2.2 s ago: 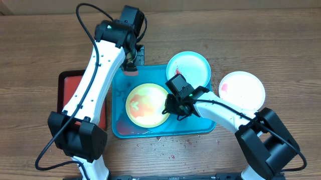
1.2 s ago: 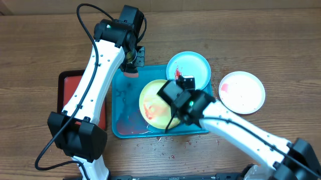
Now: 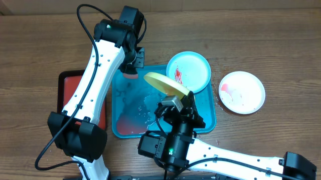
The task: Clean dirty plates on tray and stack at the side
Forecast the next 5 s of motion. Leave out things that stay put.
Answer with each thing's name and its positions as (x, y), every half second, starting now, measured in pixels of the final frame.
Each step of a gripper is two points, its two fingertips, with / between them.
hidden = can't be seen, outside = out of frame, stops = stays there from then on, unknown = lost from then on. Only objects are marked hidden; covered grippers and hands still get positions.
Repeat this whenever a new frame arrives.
yellow plate: (167, 85) (190, 88) (226, 86) (245, 92) (242, 92) stops
light blue plate: (189, 73) (189, 73) (189, 73) (189, 73) (189, 73) (186, 76) (178, 87) (169, 99) (166, 103) (164, 101) (161, 96)
pink and green sponge: (130, 72) (130, 72) (130, 72) (130, 72) (131, 72) (131, 72) (131, 72) (131, 71) (132, 71) (132, 71) (136, 78)
robot's left gripper: (132, 66)/(132, 66) (131, 66)/(132, 66) (131, 66)/(132, 66) (132, 66)/(132, 66) (132, 66)/(132, 66) (132, 66)/(132, 66) (132, 65)/(133, 65) (133, 65)/(133, 65) (133, 65)/(133, 65) (133, 64)/(133, 64) (135, 74)/(135, 74)
robot's right gripper: (194, 94)/(194, 94) (206, 103)/(206, 103) (239, 90)/(239, 90) (257, 109)/(259, 112) (234, 91)/(243, 99) (203, 86)/(210, 90) (193, 99)/(198, 101) (175, 112)/(187, 112) (181, 92)/(195, 89) (183, 96)/(187, 95) (183, 100)/(183, 100)

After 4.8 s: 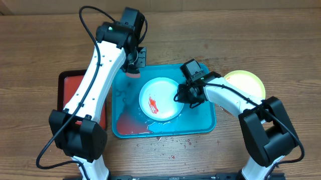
light blue plate: (161, 99) (161, 93) (161, 93) (160, 93) (156, 98) (157, 98) (156, 100) (156, 99) (156, 100) (159, 102) (169, 93)
pink and green sponge: (133, 71) (140, 86) (147, 96) (159, 94) (145, 94) (155, 89) (146, 99) (145, 96) (154, 105) (145, 93) (133, 84)
robot's left gripper: (134, 66)/(134, 66) (142, 82)/(142, 82) (150, 92)/(150, 92) (158, 92)/(158, 92) (139, 95)/(139, 95) (153, 87)/(153, 87) (146, 108)/(147, 108) (151, 90)/(151, 90) (148, 108)/(148, 108) (144, 80)/(144, 80) (133, 83)/(133, 83)
robot's right gripper: (184, 99)/(184, 99) (183, 100)/(183, 100) (183, 100)/(183, 100) (181, 101)/(181, 101) (179, 103)/(179, 103) (180, 104)/(180, 104) (180, 104)/(180, 104) (180, 104)/(180, 104) (179, 105)/(179, 105) (178, 106)/(178, 106) (200, 92)/(200, 92)

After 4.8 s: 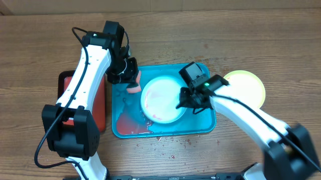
light blue plate: (164, 100) (175, 85) (185, 70) (205, 67) (231, 70) (247, 82) (242, 92) stops
pink and green sponge: (134, 84) (132, 84) (130, 85) (111, 88) (92, 96) (87, 107) (88, 109) (91, 103) (95, 100) stops
robot's left gripper: (134, 81)/(134, 81) (132, 83)/(133, 82) (131, 82)/(131, 82) (111, 76)/(111, 76) (85, 91)/(86, 91) (84, 106)/(85, 106) (82, 108)/(82, 108) (74, 104)/(85, 99) (59, 78)/(85, 65) (61, 72)/(86, 59) (61, 72)/(86, 59)
robot's right gripper: (188, 102)/(188, 102) (207, 87)/(207, 87) (212, 79)/(212, 79) (213, 85)/(213, 85) (261, 81)/(261, 81) (258, 102)/(258, 102) (249, 104)/(262, 116) (254, 94)/(269, 108) (272, 77)/(297, 96) (289, 84)/(317, 103) (261, 70)/(290, 75)

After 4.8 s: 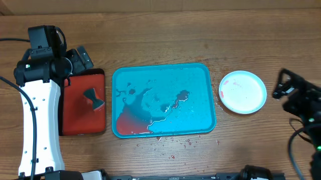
robot's left gripper: (61, 72)/(86, 59) (61, 72)/(86, 59) (61, 72)/(86, 59) (61, 72)/(86, 59) (61, 72)/(86, 59) (39, 80)/(72, 66) (43, 100)/(75, 88) (79, 99)/(109, 100) (89, 104)/(116, 107) stops
robot's right gripper: (279, 70)/(309, 84) (238, 92)/(263, 92) (229, 101)/(252, 101) stops

